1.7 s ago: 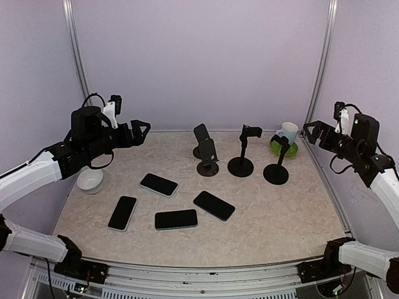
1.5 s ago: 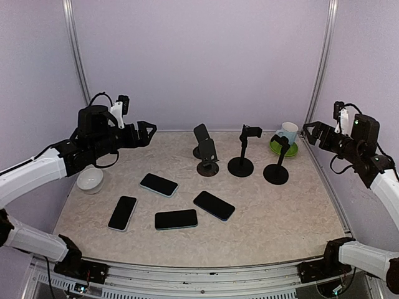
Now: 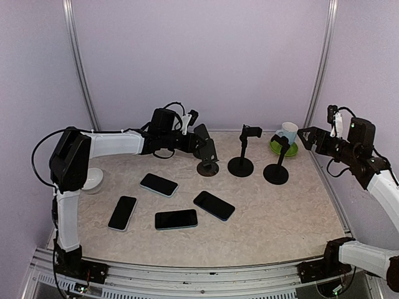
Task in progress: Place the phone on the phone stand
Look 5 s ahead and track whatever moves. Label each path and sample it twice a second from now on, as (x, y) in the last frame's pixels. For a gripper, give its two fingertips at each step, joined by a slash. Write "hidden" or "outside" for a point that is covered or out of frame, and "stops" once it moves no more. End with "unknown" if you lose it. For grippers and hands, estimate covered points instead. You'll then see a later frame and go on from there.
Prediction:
black phone stand with tilted plate: (208, 157) (207, 157) (206, 157) (205, 157) (205, 157) (205, 157) (201, 154) (180, 140) (155, 136) (146, 137) (139, 137)
robot's left gripper: (200, 142)/(206, 144) (200, 149)/(204, 150) (195, 147)/(202, 148) (191, 139)/(197, 140) (196, 142)/(199, 142) (198, 143)/(198, 143) (196, 143)/(197, 143) (173, 121)/(173, 121) (148, 123)/(148, 123) (129, 116)/(129, 116) (130, 124)/(130, 124)
robot's right gripper: (298, 132)/(316, 137) (300, 132)/(317, 136) (300, 133)/(317, 138) (299, 137)/(316, 141) (299, 137)/(316, 141) (297, 138)/(314, 142) (297, 137)/(314, 142) (298, 137)/(315, 141) (297, 138)/(312, 143) stops

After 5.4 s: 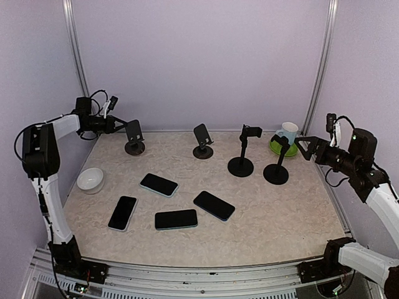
black phone stand with tilted plate: (134, 138) (128, 140) (125, 143) (124, 145) stops
robot's left gripper: (126, 124)/(127, 124) (121, 127)/(121, 127) (118, 130)/(119, 130) (115, 129)/(118, 129) (106, 133)/(118, 131) (109, 133)/(128, 128) (110, 144)/(129, 135) (112, 144)/(129, 132) (110, 143)/(127, 131) (112, 144)/(128, 134) (111, 143)/(124, 135)

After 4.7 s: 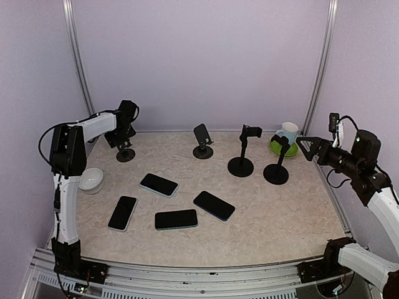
robot's left gripper: (111, 143)/(125, 135) (112, 141)/(124, 135) (110, 140)/(123, 135) (109, 138)/(122, 136) (106, 134)/(124, 132) (97, 117)/(118, 113) (116, 129)/(137, 125) (139, 151)/(162, 149) (131, 139)/(154, 133) (132, 141)/(154, 135) (134, 146)/(155, 139)
robot's right gripper: (297, 139)/(311, 142) (297, 139)/(312, 142) (297, 139)/(311, 142) (297, 139)/(311, 142) (296, 139)/(310, 142) (294, 141)/(308, 144) (293, 142)/(308, 144) (281, 149)/(295, 147) (257, 158)/(270, 145) (225, 188)/(241, 172) (218, 204)/(235, 188)

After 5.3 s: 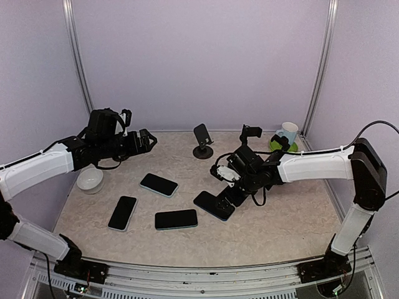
black phone with dark blue edge: (214, 206) (214, 206) (213, 206) (212, 206) (215, 205) (212, 194) (211, 194) (210, 205) (211, 210) stops
robot's left gripper: (135, 147)/(156, 140) (135, 147)/(155, 141) (127, 144)/(147, 136) (124, 145)/(144, 137) (115, 140)/(136, 133) (125, 147)/(144, 140) (134, 154)/(152, 149) (130, 165)/(150, 160) (118, 187)/(142, 184) (113, 200)/(137, 198) (110, 216)/(134, 212)
robot's right gripper: (217, 208)/(233, 191) (215, 217)/(230, 200) (215, 221)/(228, 202) (217, 219)/(226, 206) (220, 217)/(229, 203) (219, 207)/(228, 191) (217, 207)/(227, 191) (217, 220)/(225, 205) (215, 226)/(225, 207) (212, 211)/(225, 191) (214, 205)/(227, 183)

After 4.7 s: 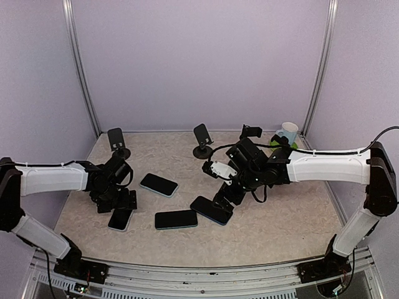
black phone with white case: (123, 213) (123, 213) (124, 214) (127, 213) (131, 210) (147, 189) (166, 181) (167, 180) (171, 181) (184, 184) (196, 187)
robot's left gripper: (111, 210)/(135, 206) (112, 218)/(136, 215) (115, 219)/(135, 216) (119, 217)/(136, 215) (122, 214)/(141, 213) (140, 194)/(158, 195) (157, 186)/(177, 189) (160, 186)/(180, 188) (158, 184)/(185, 188) (141, 162)/(164, 164) (168, 159)/(182, 171)
robot's right gripper: (213, 206)/(226, 184) (214, 203)/(228, 182) (214, 203)/(228, 182) (212, 199)/(226, 178) (205, 186)/(221, 169) (191, 172)/(204, 162) (178, 171)/(188, 167) (173, 176)/(178, 175) (174, 175)/(176, 175) (189, 181)/(190, 180) (204, 186)/(203, 184)

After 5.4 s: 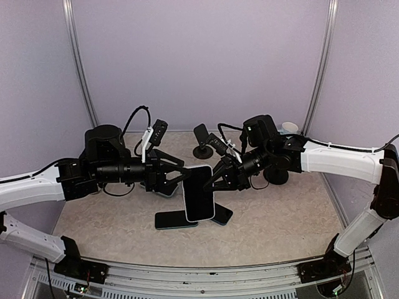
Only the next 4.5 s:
black phone with white case: (198, 193) (198, 193) (194, 186) (189, 174) (187, 171) (185, 169) (186, 165) (187, 159) (189, 153) (187, 153)
robot's left gripper: (184, 164)/(190, 172) (190, 173)/(191, 174) (184, 166)/(185, 167) (176, 154)/(177, 155) (173, 150)/(173, 152) (170, 149)/(170, 150) (152, 136)/(164, 139) (152, 148)/(171, 140) (159, 146)/(179, 138) (166, 140)/(183, 133)
robot's right gripper: (204, 189)/(203, 187) (204, 189)/(203, 187) (207, 196)/(199, 182) (206, 199)/(199, 187) (202, 190)/(197, 184) (197, 193)/(195, 190) (194, 187)/(194, 185) (201, 173)/(202, 171) (199, 171)/(200, 169) (197, 170)/(199, 168)

